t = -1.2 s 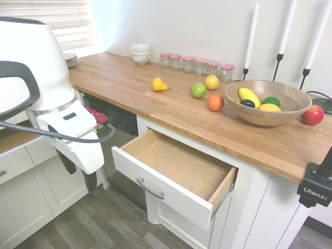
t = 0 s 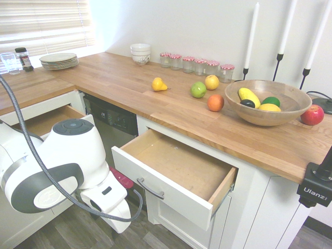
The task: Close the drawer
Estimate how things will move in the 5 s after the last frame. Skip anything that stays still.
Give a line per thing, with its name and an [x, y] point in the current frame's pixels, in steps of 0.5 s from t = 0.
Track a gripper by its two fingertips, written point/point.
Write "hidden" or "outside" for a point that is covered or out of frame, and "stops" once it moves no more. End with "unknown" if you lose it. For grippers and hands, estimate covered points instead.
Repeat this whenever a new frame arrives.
white wooden drawer: [174, 174] [174, 174] [174, 174] [174, 174] [174, 174] [175, 173] [180, 169] [185, 164] [188, 161] [192, 158] [192, 158]
gripper: [120, 229]/[102, 213] [126, 240]/[109, 225] [126, 235]/[113, 224] [125, 229]/[118, 224] [131, 217]/[130, 217] [150, 199]/[150, 199] [157, 185]/[157, 185] [163, 176]/[163, 176] [173, 169]/[173, 169] [176, 163]/[176, 163] [175, 166]/[175, 166]

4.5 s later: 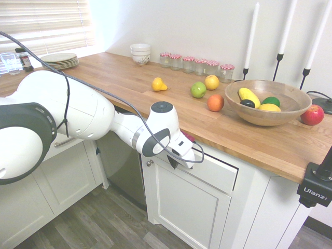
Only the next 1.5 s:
gripper: [176, 163]/[176, 163] [175, 166]/[175, 166] [169, 169]/[169, 169] [159, 169]/[159, 169]

